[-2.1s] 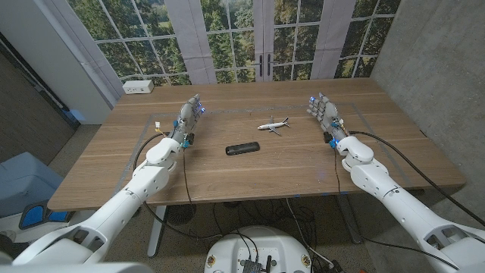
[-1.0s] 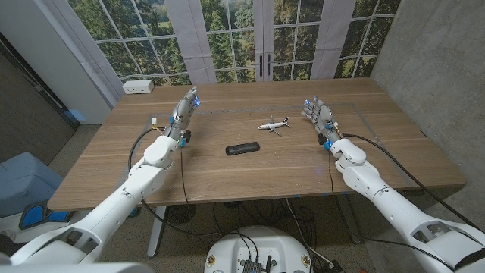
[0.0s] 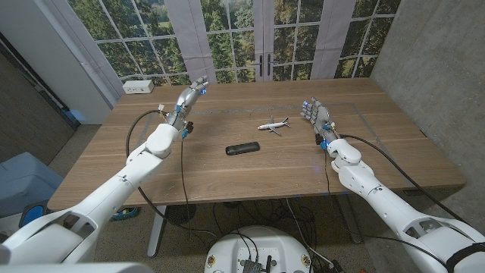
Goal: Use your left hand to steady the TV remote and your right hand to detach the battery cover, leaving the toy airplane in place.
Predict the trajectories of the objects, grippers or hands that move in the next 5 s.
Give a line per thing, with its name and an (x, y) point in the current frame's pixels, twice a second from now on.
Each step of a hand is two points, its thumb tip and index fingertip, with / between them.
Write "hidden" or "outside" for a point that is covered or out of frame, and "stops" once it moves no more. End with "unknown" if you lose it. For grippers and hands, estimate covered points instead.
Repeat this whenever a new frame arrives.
left robot hand: (208, 83)/(206, 77) (214, 85)/(211, 77) (219, 90)/(216, 80) (223, 96)/(220, 85) (227, 103)/(224, 90) (230, 110)/(227, 95) (232, 117)/(229, 100) (232, 123)/(230, 106) (233, 129)/(232, 111) (232, 135)/(233, 117) (234, 138)/(235, 121)

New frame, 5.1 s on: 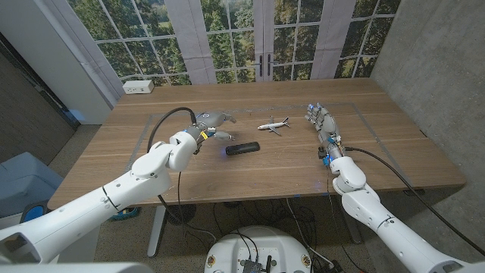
left robot hand: (234, 139)/(236, 122) (235, 143)/(237, 126) (235, 146)/(238, 130) (237, 151)/(240, 135) (238, 154)/(241, 139) stops
right robot hand: (318, 111)/(318, 103) (319, 111)/(318, 103) (320, 111)/(319, 103) (321, 112)/(320, 104) (323, 113)/(322, 104) (324, 113)/(324, 105) (326, 113)/(325, 105) (327, 113)/(326, 104) stops

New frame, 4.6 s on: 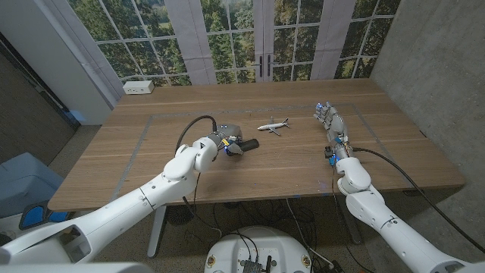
black TV remote: (242, 147) (242, 149) (244, 142) (246, 135) (247, 129) (249, 124) (251, 119) (253, 115) (254, 114) stops
black battery cover: (252, 144) (252, 146) (254, 138) (256, 130) (257, 123) (259, 118) (260, 113) (262, 109) stops
left robot hand: (242, 153)/(241, 141) (241, 156)/(241, 143) (243, 149)/(242, 136) (245, 141)/(243, 128) (246, 135)/(245, 122) (247, 130)/(247, 117) (249, 125)/(250, 113) (250, 122)/(252, 109) (251, 121)/(252, 108) stops
right robot hand: (328, 111)/(327, 102) (329, 111)/(329, 102) (330, 111)/(330, 102) (329, 113)/(327, 104) (325, 116)/(321, 105) (317, 117)/(314, 105) (309, 118)/(306, 105) (302, 119)/(298, 104) (296, 118)/(290, 104) (290, 116)/(284, 103) (284, 114)/(278, 103)

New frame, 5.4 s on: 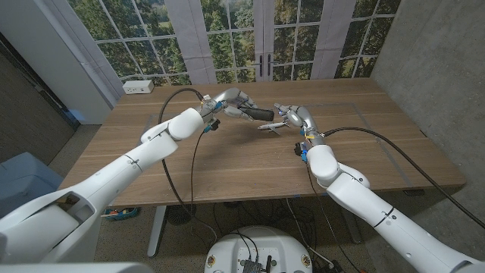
black battery cover: (266, 115) (267, 115) (265, 110) (264, 106) (264, 105) (264, 106) (266, 106) stops
right robot hand: (280, 113)/(275, 105) (276, 113)/(273, 107) (270, 111)/(276, 110) (269, 112)/(274, 111) (270, 107)/(276, 106) (270, 105)/(276, 104) (266, 109)/(273, 105) stops

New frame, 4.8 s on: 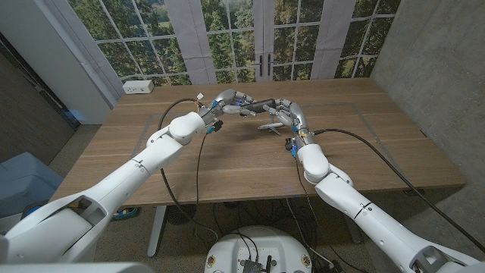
black TV remote: (258, 107) (258, 105) (258, 105) (258, 104) (257, 105) (257, 104) (256, 104) (255, 106) (253, 109) (249, 113) (245, 119)
black battery cover: (268, 104) (268, 102) (268, 101) (271, 99) (278, 97) (280, 96) (287, 92) (291, 93) (292, 97) (292, 103) (291, 109)
left robot hand: (255, 114)/(255, 101) (255, 112)/(255, 99) (256, 111)/(256, 99) (256, 111)/(256, 98) (254, 111)/(255, 98) (254, 111)/(255, 98) (253, 111)/(254, 98) (252, 113)/(254, 100) (249, 115)/(252, 102) (244, 119)/(249, 106) (240, 124)/(245, 112)
right robot hand: (264, 107)/(271, 101) (264, 105)/(271, 99) (266, 103)/(272, 98) (270, 100)/(275, 96) (282, 93)/(285, 93) (284, 92)/(287, 91) (291, 90)/(294, 89) (294, 90)/(299, 89) (294, 94)/(299, 92) (293, 100)/(298, 97) (291, 106)/(296, 103)

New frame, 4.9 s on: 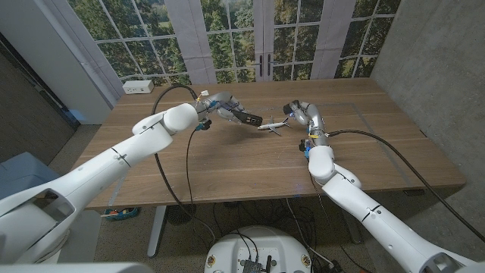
black TV remote: (246, 118) (243, 123) (243, 128) (242, 132) (241, 134) (239, 135) (236, 139) stops
black battery cover: (291, 108) (291, 114) (293, 120) (296, 127) (296, 133) stops
left robot hand: (240, 123)/(246, 111) (238, 128)/(242, 115) (236, 133)/(242, 120) (235, 136)/(242, 123) (233, 138)/(241, 126) (231, 139)/(240, 128) (232, 141)/(241, 128) (238, 141)/(242, 115) (246, 127)/(244, 104) (253, 111)/(246, 94) (237, 99)/(238, 86)
right robot hand: (291, 105)/(296, 102) (290, 113)/(296, 108) (291, 118)/(296, 114) (293, 124)/(296, 122) (294, 127)/(295, 133) (293, 127)/(295, 134) (290, 127)/(295, 133) (288, 127)/(292, 125) (288, 120)/(297, 116) (289, 111)/(304, 106) (295, 113)/(303, 101)

